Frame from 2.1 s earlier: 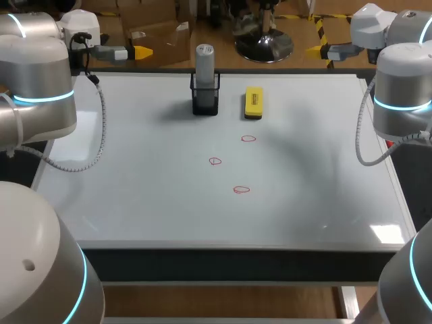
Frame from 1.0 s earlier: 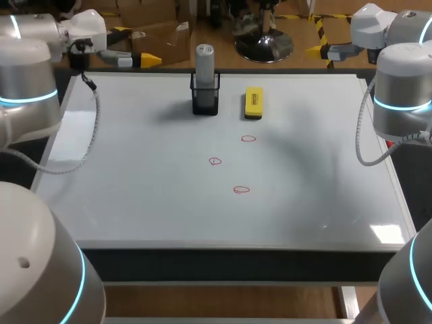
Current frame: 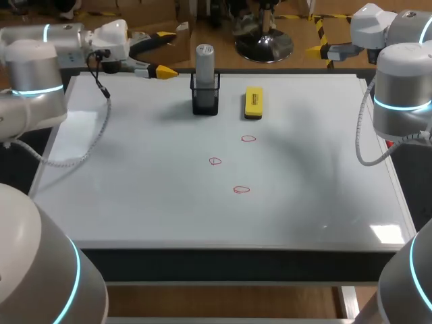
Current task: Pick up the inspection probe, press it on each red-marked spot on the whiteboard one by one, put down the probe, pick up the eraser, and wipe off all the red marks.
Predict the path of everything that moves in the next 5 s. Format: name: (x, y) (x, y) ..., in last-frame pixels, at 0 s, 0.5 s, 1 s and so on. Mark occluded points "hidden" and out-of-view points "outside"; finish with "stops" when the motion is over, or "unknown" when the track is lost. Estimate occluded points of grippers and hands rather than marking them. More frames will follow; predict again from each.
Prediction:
grey inspection probe: (205, 76) (205, 76) (205, 76) (205, 76) (205, 76) (205, 76) (205, 76) (205, 75) (206, 71) (206, 59) (205, 45)
robot's left gripper: (177, 53) (181, 52) (187, 56) (202, 60) (212, 62) (218, 62) (218, 61) (215, 61) (215, 56) (217, 42) (214, 26)

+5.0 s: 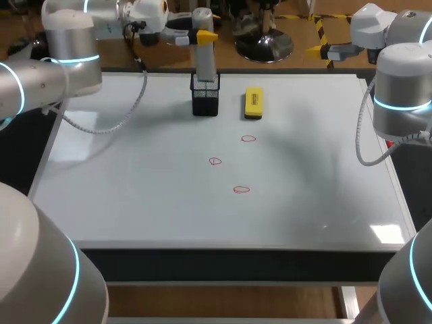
grey inspection probe: (205, 45) (187, 39) (159, 47) (144, 55) (136, 62) stops
robot's left gripper: (214, 26) (196, 20) (167, 29) (150, 38) (141, 45) stops
robot's right gripper: (327, 36) (327, 36) (327, 36) (327, 36) (327, 36) (321, 38) (310, 47) (304, 51) (294, 55) (291, 54) (284, 60)

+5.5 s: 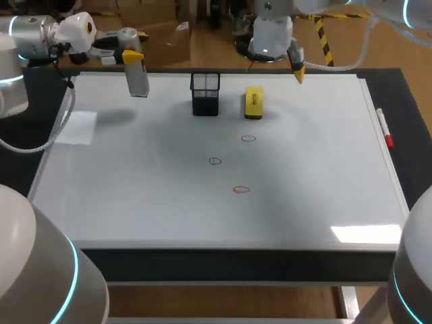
grey inspection probe: (134, 63) (134, 63) (134, 63) (134, 63) (134, 63) (134, 63) (134, 63) (134, 63) (134, 63) (137, 68) (141, 78)
yellow whiteboard eraser: (254, 103) (254, 103) (254, 103) (254, 103) (257, 101) (272, 97) (297, 102) (320, 115) (331, 122) stops
robot's right gripper: (274, 76) (261, 87) (257, 98) (257, 102) (258, 103) (273, 95) (300, 101) (324, 116) (335, 123) stops

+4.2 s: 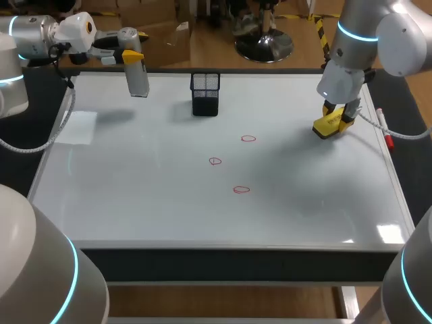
grey inspection probe: (134, 63) (138, 72) (142, 81) (156, 102) (175, 120) (192, 126) (206, 127) (211, 129) (212, 132) (213, 132) (211, 129)
robot's left gripper: (141, 45) (141, 45) (146, 58) (165, 85) (185, 105) (202, 108) (218, 110) (223, 113) stops

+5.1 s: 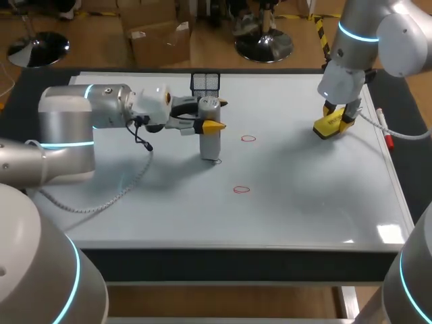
grey inspection probe: (210, 128) (176, 134) (142, 139) (120, 149) (112, 152) stops
yellow whiteboard eraser: (333, 123) (333, 123) (333, 123) (333, 123) (333, 123) (312, 122) (269, 128) (235, 137) (223, 140) (219, 142) (200, 153)
robot's left gripper: (220, 112) (190, 110) (151, 120) (126, 129) (118, 131) stops
robot's right gripper: (336, 123) (336, 123) (336, 123) (336, 123) (336, 123) (321, 121) (271, 127) (235, 136) (225, 138) (222, 141) (204, 153)

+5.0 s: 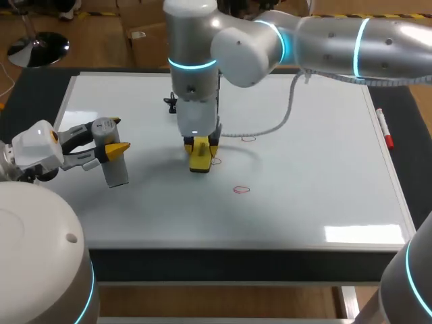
yellow whiteboard eraser: (200, 153) (205, 156) (211, 159) (225, 162) (244, 159) (270, 162) (286, 165) (296, 167) (337, 159) (361, 166) (362, 166)
robot's right gripper: (204, 153) (202, 155) (213, 159) (227, 161) (247, 156) (277, 160) (290, 164) (298, 164) (339, 160) (364, 165) (366, 167)

